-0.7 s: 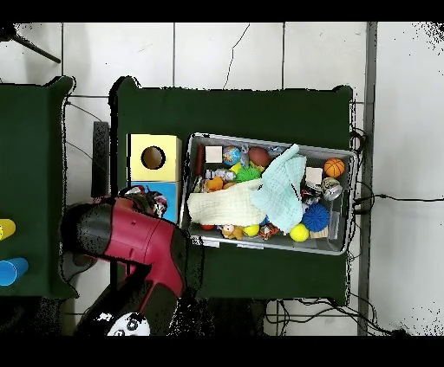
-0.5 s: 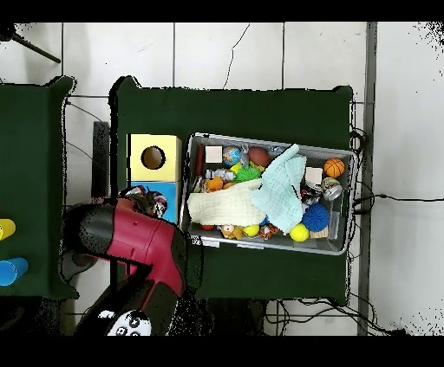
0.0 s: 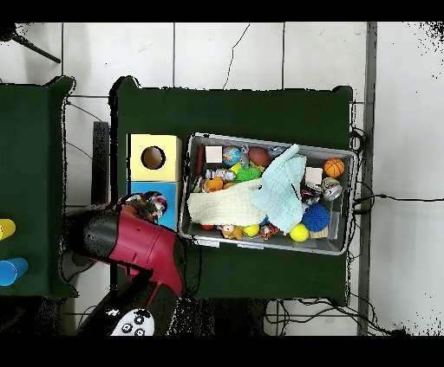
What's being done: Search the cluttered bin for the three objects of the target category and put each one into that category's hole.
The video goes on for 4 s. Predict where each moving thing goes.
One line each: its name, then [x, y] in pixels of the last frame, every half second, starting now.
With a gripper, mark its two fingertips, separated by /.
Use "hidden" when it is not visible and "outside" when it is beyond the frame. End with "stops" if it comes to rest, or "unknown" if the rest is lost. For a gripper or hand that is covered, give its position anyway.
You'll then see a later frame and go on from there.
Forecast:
gripper: [157, 205]/[157, 205] [156, 215]/[156, 215] [160, 213]/[160, 213] [163, 202]/[163, 202] [160, 192]/[160, 192] [143, 212]/[143, 212] [151, 201]/[151, 201] [187, 190]/[187, 190] [227, 186]/[227, 186]

